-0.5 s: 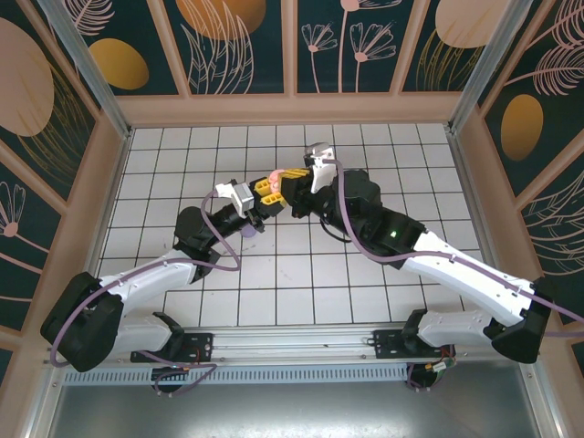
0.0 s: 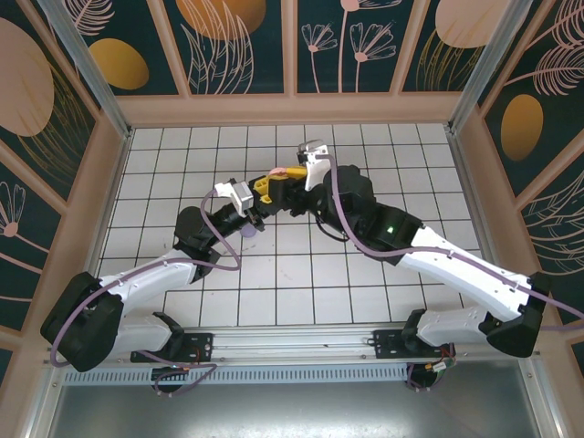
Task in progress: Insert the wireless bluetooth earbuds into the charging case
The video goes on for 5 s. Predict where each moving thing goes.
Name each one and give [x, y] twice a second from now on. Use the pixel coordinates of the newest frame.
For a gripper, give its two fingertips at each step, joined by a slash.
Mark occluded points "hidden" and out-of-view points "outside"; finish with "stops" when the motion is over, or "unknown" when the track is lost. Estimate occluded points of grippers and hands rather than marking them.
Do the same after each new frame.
round pink charging case: [278, 178] [283, 183] [289, 189] [294, 194] [298, 200] [298, 195] [304, 195] [307, 207] hidden hidden [308, 217]
robot's left gripper: [283, 181]/[287, 188] [284, 181]/[287, 188] [292, 191]/[295, 197] [296, 195]/[299, 202] [300, 200]/[303, 207] [298, 192]/[301, 198] [305, 196]/[308, 200] [312, 211]/[315, 210] [306, 218]/[311, 217] [298, 214]/[321, 211] [273, 187]/[301, 188]
robot's right gripper: [271, 178]/[288, 171] [282, 154]/[305, 149] [298, 149]/[305, 148] [290, 168]/[295, 167] [298, 185]/[300, 184] [330, 175]/[334, 175] [346, 198]/[362, 201] [345, 199]/[362, 203] [345, 198]/[362, 202] [346, 196]/[363, 200] [348, 180]/[378, 187]

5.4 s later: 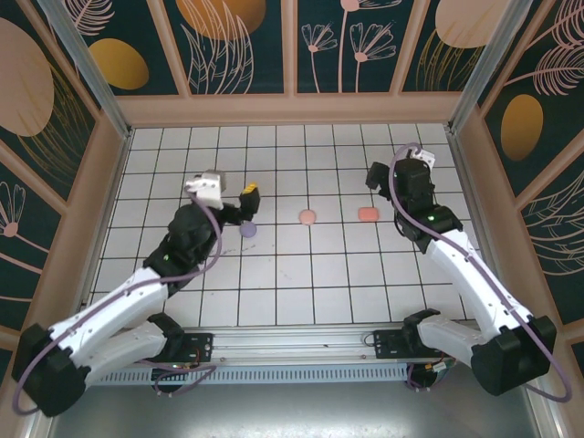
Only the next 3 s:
robot's left gripper: [217, 177]/[252, 183] [150, 199]/[188, 194] [154, 211]/[188, 206] [160, 202]/[193, 200] [162, 197]/[194, 196] [157, 198]/[190, 195] [157, 198]/[190, 195]
robot's right gripper: [380, 168]/[413, 181] [402, 179]/[432, 194] [402, 184]/[433, 195] [397, 195]/[429, 203] stops

